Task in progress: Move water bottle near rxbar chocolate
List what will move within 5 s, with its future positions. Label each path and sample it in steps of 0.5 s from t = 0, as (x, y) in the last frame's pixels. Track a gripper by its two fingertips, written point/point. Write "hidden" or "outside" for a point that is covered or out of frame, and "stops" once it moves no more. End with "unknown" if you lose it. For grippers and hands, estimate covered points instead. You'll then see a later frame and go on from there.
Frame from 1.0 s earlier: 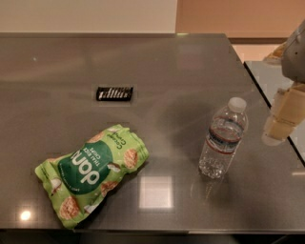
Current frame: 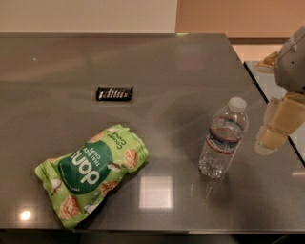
clear plastic water bottle: (223, 140) (223, 140) (223, 140) (223, 140) (223, 139) (220, 135) (213, 124) (203, 110) (187, 90) (173, 79) (163, 73)
robot gripper: (254, 68)/(261, 151) (240, 79)/(252, 161) (233, 85)/(246, 167) (227, 90)/(241, 171) (223, 102)/(229, 161) (216, 109)/(215, 146) (209, 98)/(206, 134) (200, 84)/(195, 119) (187, 64)/(179, 99) (173, 55)/(165, 85) (162, 51)/(154, 79)

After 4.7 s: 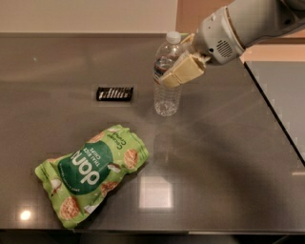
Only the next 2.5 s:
clear plastic water bottle: (169, 75) (159, 72) (150, 70) (144, 68) (145, 69) (146, 71)
robot gripper: (168, 51)/(160, 81) (159, 51)/(151, 77) (150, 50)/(141, 74) (144, 49)/(135, 71) (144, 50)/(136, 72) (146, 52)/(137, 74)

